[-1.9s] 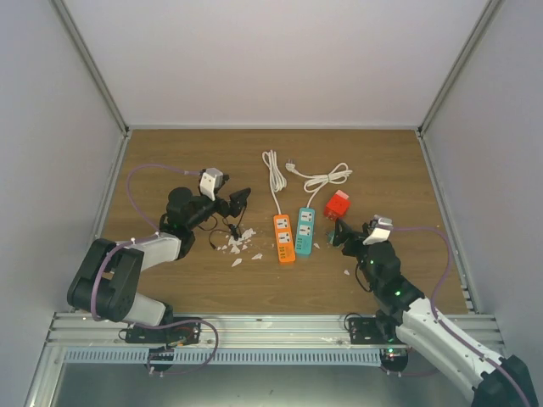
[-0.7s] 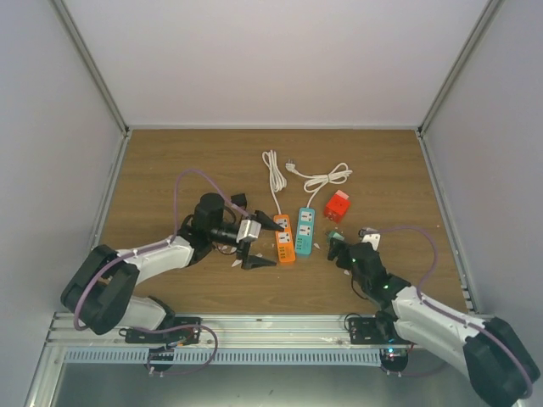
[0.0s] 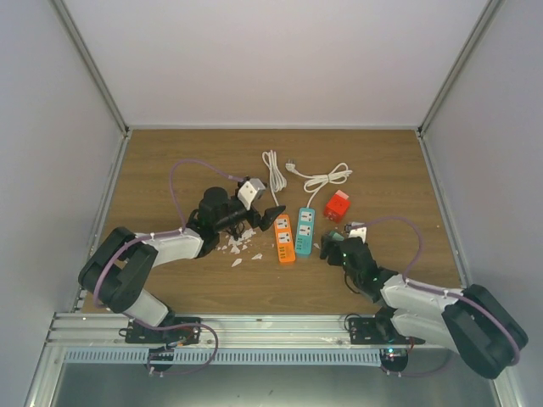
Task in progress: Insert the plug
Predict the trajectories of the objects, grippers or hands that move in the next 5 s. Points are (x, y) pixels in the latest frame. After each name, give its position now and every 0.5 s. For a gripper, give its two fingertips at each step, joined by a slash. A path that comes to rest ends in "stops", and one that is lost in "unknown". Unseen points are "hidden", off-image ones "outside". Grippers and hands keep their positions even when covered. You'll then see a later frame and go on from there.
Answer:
small green plug adapter: (336, 237) (333, 236) (326, 234) (320, 234) (320, 236) (323, 232) (321, 232) (324, 230) (328, 229) stops
robot's left gripper: (267, 185)/(285, 208) (262, 182)/(282, 202) (257, 180)/(280, 198) (256, 180)/(279, 199) (255, 179)/(279, 197) (255, 180)/(278, 198) stops
robot's right gripper: (323, 238)/(348, 240) (323, 237)/(341, 238) (312, 238)/(325, 237) (312, 236)/(325, 235) (315, 243)/(328, 242) (319, 240)/(332, 240) (312, 240)/(323, 238) (318, 237)/(328, 237) (323, 235)/(338, 236) (317, 233)/(334, 233) (322, 232)/(331, 232)

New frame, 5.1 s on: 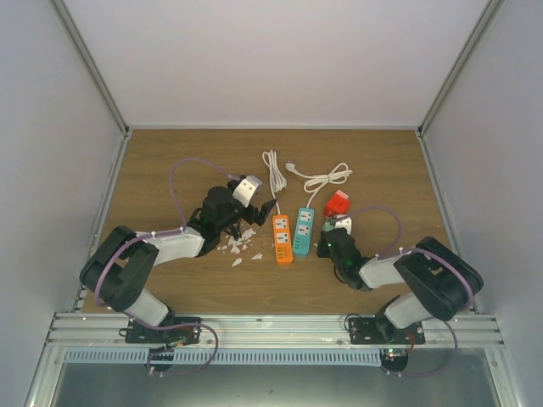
small green plug adapter: (328, 226) (320, 215) (307, 238) (299, 259) (299, 264) (300, 263) (301, 260) (303, 249) (306, 240) (308, 227) (310, 214)
robot's left gripper: (253, 183)/(276, 201) (248, 182)/(271, 199) (268, 200)/(279, 228) (285, 240)/(287, 276) (300, 240)/(304, 272) (301, 251)/(302, 266) (303, 249)/(304, 265) (303, 236)/(307, 253) (298, 220)/(311, 252) (254, 190)/(278, 215) (247, 189)/(271, 212)
robot's right gripper: (323, 232)/(329, 232) (315, 220)/(322, 220) (305, 244)/(311, 241) (297, 267)/(302, 264) (297, 273)/(301, 270) (299, 271)/(303, 268) (300, 267)/(306, 263) (301, 253)/(306, 250) (305, 242)/(312, 240) (317, 214)/(325, 214) (307, 213)/(314, 213)

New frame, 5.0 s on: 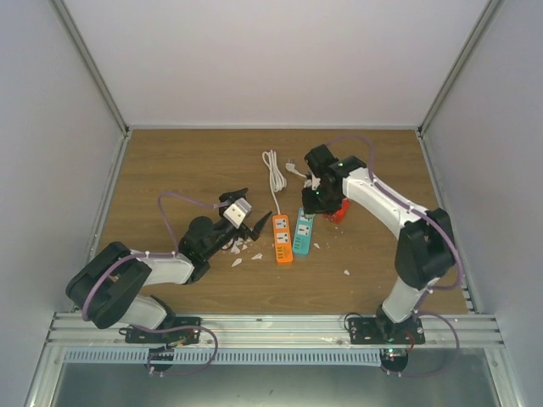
robot's right gripper: (307, 212)/(314, 212) (310, 215)/(318, 215) (310, 213)/(318, 213) (308, 213)/(316, 213) (307, 213)/(315, 213) (310, 214)/(318, 215) (310, 216)/(318, 217) (297, 209)/(323, 209) (318, 198)/(348, 201) (325, 208)/(354, 211) (331, 208)/(349, 211)

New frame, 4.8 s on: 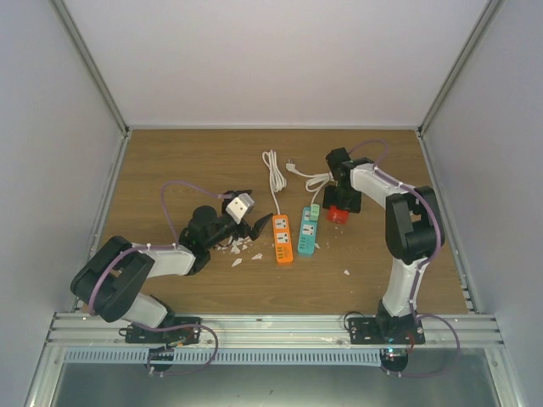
red cube socket adapter: (338, 214) hidden hidden (297, 254) (309, 243) (304, 245) (301, 248) (300, 249) (292, 249) (281, 244) (279, 247)
robot's left gripper: (251, 191)/(272, 214) (265, 190)/(282, 211) (277, 193)/(287, 209) (278, 214)/(289, 228) (287, 238)/(298, 252) (299, 237)/(308, 252) (304, 241)/(311, 253) (304, 244)/(311, 254) (295, 235)/(301, 253) (284, 230)/(290, 249) (287, 238)/(288, 259)
robot's right gripper: (329, 208)/(348, 211) (334, 196)/(354, 198) (303, 241)/(323, 233) (288, 258)/(309, 248) (299, 251)/(321, 240) (289, 258)/(309, 245) (293, 258)/(313, 245) (292, 260)/(315, 245) (281, 267)/(306, 241) (270, 264)/(293, 237) (271, 266)/(292, 236)

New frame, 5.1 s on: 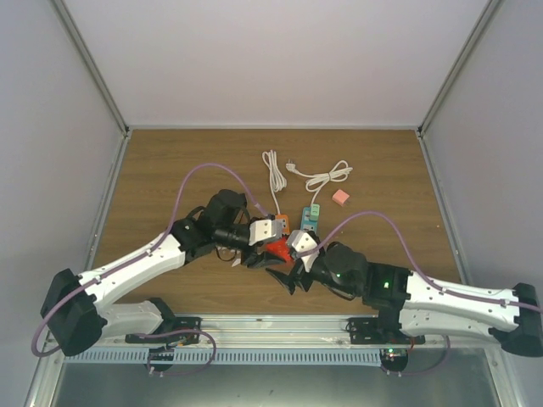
red cube socket adapter: (278, 248) (272, 244) (269, 242) (272, 242) (275, 246) (274, 249) (274, 250) (276, 252) (284, 252) (285, 252) (289, 250)
robot's left gripper: (285, 240)/(284, 262) (279, 238)/(274, 258) (270, 232)/(261, 257) (278, 231)/(270, 254) (282, 235)/(274, 258) (282, 238)/(273, 261) (281, 239)/(273, 262) (268, 208)/(264, 249) (270, 214)/(263, 252) (285, 238)/(272, 277) (289, 245)/(282, 266)
robot's right gripper: (267, 270)/(286, 238) (262, 275)/(278, 239) (270, 279)/(286, 243) (271, 279)/(286, 244) (276, 260)/(297, 227) (267, 270)/(281, 236) (270, 264)/(281, 239) (274, 266)/(284, 240) (282, 267)/(292, 242) (282, 267)/(292, 241) (287, 265)/(298, 240)

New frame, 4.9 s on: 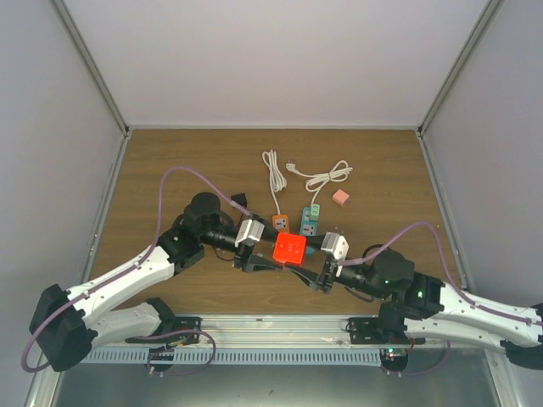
red cube socket adapter: (289, 250) (288, 251) (283, 250) (279, 249) (278, 251) (277, 252) (284, 239) (294, 219) (297, 202) (302, 198) (298, 208)
robot's left gripper: (289, 243)/(282, 267) (289, 246)/(282, 270) (280, 243)/(275, 266) (277, 242)/(273, 265) (276, 245)/(271, 268) (276, 247)/(270, 270) (275, 245)/(270, 269) (260, 217)/(276, 238) (261, 234)/(287, 244) (271, 241)/(298, 251) (267, 247)/(291, 256)
robot's right gripper: (287, 265)/(297, 240) (285, 267)/(295, 241) (270, 270)/(284, 237) (274, 269)/(289, 234) (273, 271)/(287, 236) (271, 267)/(283, 238) (272, 263)/(282, 237) (289, 224)/(303, 204) (295, 206)/(303, 189) (300, 203)/(308, 186) (294, 208)/(304, 192)

